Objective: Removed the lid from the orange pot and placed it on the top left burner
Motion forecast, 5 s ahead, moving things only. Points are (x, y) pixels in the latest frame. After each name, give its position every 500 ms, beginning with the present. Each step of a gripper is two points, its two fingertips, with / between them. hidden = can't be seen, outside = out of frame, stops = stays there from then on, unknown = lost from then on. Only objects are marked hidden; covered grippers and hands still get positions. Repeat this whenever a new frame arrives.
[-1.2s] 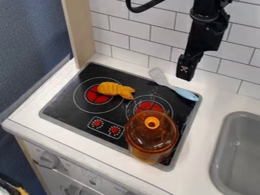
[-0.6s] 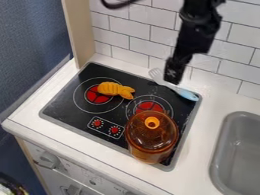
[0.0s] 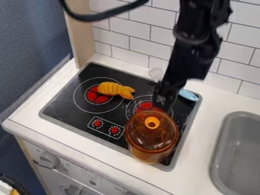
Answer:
transparent orange pot lid: (152, 131) (152, 131) (152, 131) (149, 128) (137, 112) (125, 96) (115, 87) (105, 81) (95, 74) (97, 74) (97, 74)
black robot gripper: (161, 108)/(167, 101) (151, 135)/(157, 122) (144, 137)/(152, 123) (144, 132)/(148, 124) (133, 113)/(136, 107) (122, 95)/(125, 89) (112, 86)/(115, 81) (103, 80)/(105, 76) (93, 73)/(95, 70) (96, 74)/(99, 68) (96, 67)/(100, 61)

